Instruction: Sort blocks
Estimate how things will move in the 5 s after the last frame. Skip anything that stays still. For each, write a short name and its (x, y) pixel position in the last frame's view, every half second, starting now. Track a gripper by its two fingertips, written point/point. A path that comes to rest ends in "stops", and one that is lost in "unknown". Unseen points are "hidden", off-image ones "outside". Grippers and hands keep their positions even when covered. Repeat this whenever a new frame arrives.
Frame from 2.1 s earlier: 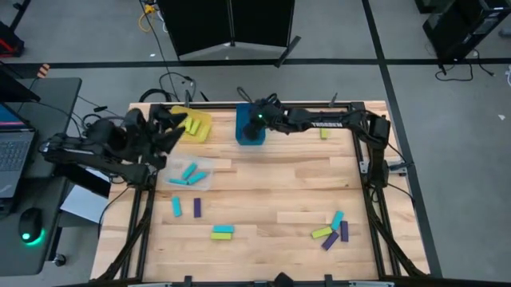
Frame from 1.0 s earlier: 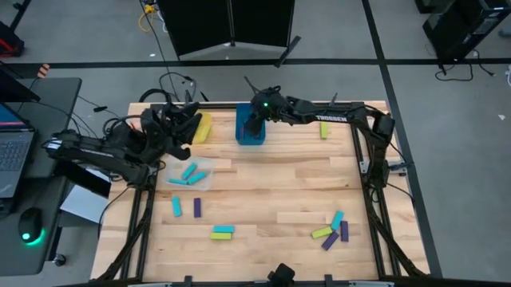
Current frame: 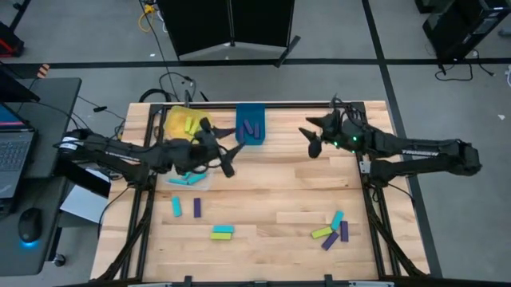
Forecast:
robot's left gripper: (240, 128)/(247, 141) (245, 153)/(248, 167) (265, 171)/(266, 185) (297, 187)/(298, 200) (312, 215)/(310, 228) (318, 226)/(317, 242) (316, 228)/(315, 245) (317, 227)/(317, 243) (315, 223)/(316, 235) (315, 223)/(315, 230) (317, 222)/(317, 228)
robot's right gripper: (299, 128)/(306, 119) (297, 142)/(302, 133) (300, 150)/(306, 140) (311, 148)/(317, 137) (315, 152)/(321, 141) (317, 160)/(322, 148) stops

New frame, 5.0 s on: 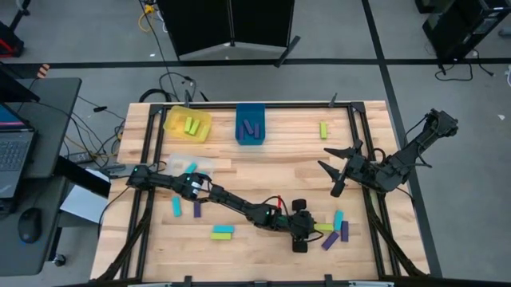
lime green block: (323, 227) (323, 218) (322, 210) (310, 198) (284, 178) (250, 153) (215, 128) (200, 120) (199, 123) (199, 126) hidden
robot's left gripper: (317, 222)/(317, 228) (316, 215)/(316, 221) (315, 206)/(315, 212) (308, 199)/(309, 205) (274, 172)/(276, 178) (222, 135)/(226, 139) (201, 119)/(206, 121) (197, 124)/(201, 125) (194, 123)/(201, 126) (196, 119)/(204, 122) (200, 114)/(207, 118)
robot's right gripper: (318, 161)/(324, 149) (320, 159)/(326, 147) (321, 158)/(327, 146) (322, 157)/(328, 145) (323, 157)/(329, 145) (322, 158)/(327, 146) (323, 147)/(330, 136) (323, 142)/(331, 132) (324, 141)/(331, 131) (322, 144)/(329, 135) (315, 138)/(323, 132)

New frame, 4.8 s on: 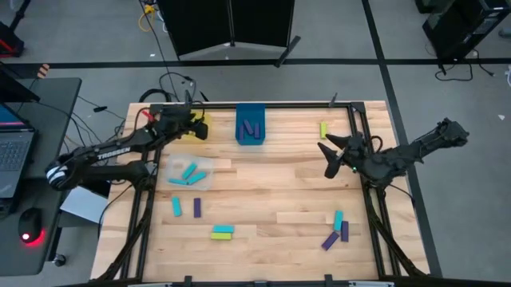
lime green block: (323, 130) (323, 130) (323, 130) (323, 130) hidden hidden hidden (299, 123) (260, 118) (221, 114) (212, 111)
robot's left gripper: (197, 114)/(205, 118) (203, 118)/(209, 123) (204, 118)/(210, 124) (204, 118)/(209, 123) (203, 118)/(209, 123) (204, 117)/(209, 122) (204, 118)/(210, 123) (205, 115)/(210, 121) (208, 106)/(211, 113) (194, 104)/(194, 113) (189, 106)/(188, 116)
robot's right gripper: (318, 143)/(326, 135) (322, 131)/(332, 128) (323, 132)/(333, 130) (319, 129)/(332, 127) (318, 130)/(329, 128) (318, 132)/(324, 131) (317, 130)/(322, 129) (294, 123)/(298, 122) (256, 118)/(259, 115) (218, 116)/(221, 112) (197, 114)/(200, 110)

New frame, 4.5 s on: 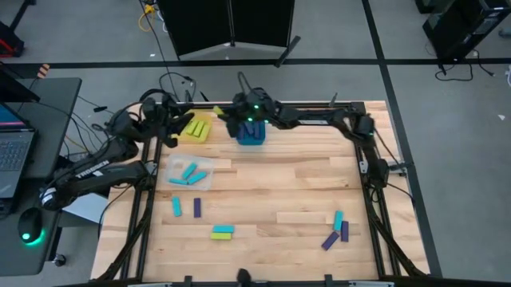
lime green block: (221, 114) (212, 111) (203, 108) (194, 104) (191, 110) (188, 116) (186, 121) (183, 122) (183, 123) hidden (183, 123)
robot's left gripper: (194, 104)/(194, 113) (189, 106)/(188, 116) (189, 106)/(188, 116) (189, 106)/(188, 116) (189, 106)/(188, 115) (189, 106)/(188, 116) (190, 108)/(188, 118) (190, 109)/(188, 119) (190, 109)/(188, 119) (205, 114)/(205, 123) (227, 137)/(226, 146)
robot's right gripper: (218, 116)/(221, 112) (197, 114)/(200, 110) (195, 115)/(198, 112) (192, 105)/(195, 102) (190, 106)/(193, 102) (187, 110)/(192, 102) (186, 109)/(189, 103) (188, 114)/(188, 114) (199, 109)/(199, 109) (266, 111)/(266, 111) (310, 121)/(310, 121)

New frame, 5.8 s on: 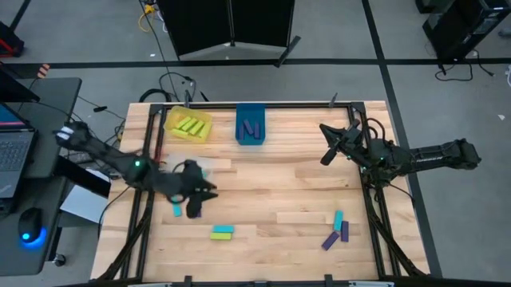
purple block: (197, 207) hidden hidden hidden hidden hidden hidden hidden (239, 183) hidden hidden
robot's left gripper: (217, 188)/(219, 195) (204, 209)/(209, 212) (192, 209)/(199, 211) (192, 208)/(201, 209) (191, 205)/(203, 206) (195, 209)/(207, 210) (200, 209)/(205, 210) (210, 207)/(215, 209) (242, 167)/(246, 170) (255, 115)/(260, 117) (251, 109)/(259, 112)

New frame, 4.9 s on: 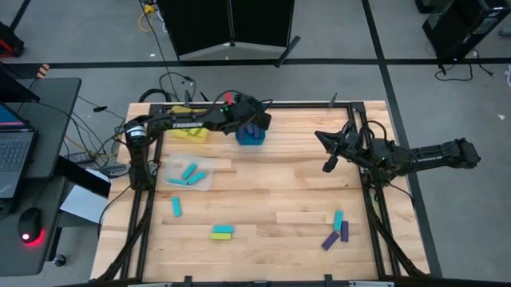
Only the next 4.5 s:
robot's left gripper: (252, 109)/(258, 111) (251, 112)/(261, 117) (231, 141)/(239, 147) (207, 179)/(215, 185) (199, 196)/(208, 202) (209, 182)/(217, 189) (212, 169)/(220, 177) (221, 172)/(227, 181) stops
robot's right gripper: (315, 133)/(315, 132) (315, 133)/(315, 133) (315, 133)/(315, 133) (314, 133)/(315, 132) (305, 148)/(305, 147) (294, 176)/(295, 174) (302, 190)/(304, 187) (322, 202)/(328, 198) (331, 217)/(339, 215) (337, 216)/(351, 212)

